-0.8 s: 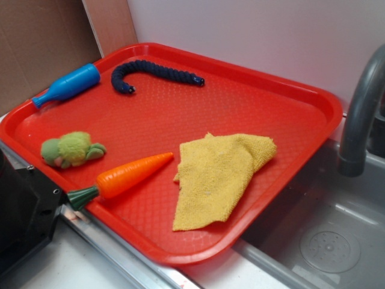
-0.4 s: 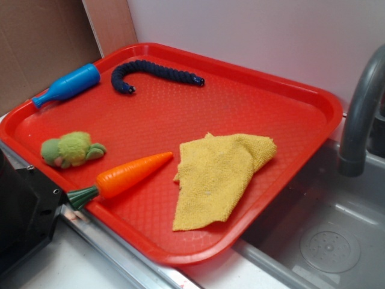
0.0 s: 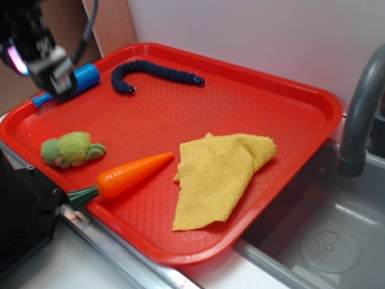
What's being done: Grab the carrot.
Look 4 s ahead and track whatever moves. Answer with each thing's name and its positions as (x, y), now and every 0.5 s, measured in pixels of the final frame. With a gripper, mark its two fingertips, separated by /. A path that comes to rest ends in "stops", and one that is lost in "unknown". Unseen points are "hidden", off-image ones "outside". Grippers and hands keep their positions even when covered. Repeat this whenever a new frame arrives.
orange toy carrot: (120, 179) (120, 178) (117, 176) (113, 177) (60, 109) (33, 37) (45, 26) (60, 28) (75, 30)
robot's right gripper: (38, 72)/(66, 89) (73, 131)/(101, 153) (91, 166)/(117, 187) (128, 184)/(150, 200) (81, 120)/(99, 130) (50, 40)/(73, 45) (72, 4)/(96, 11) (83, 19)/(107, 26) (93, 31)/(117, 39)

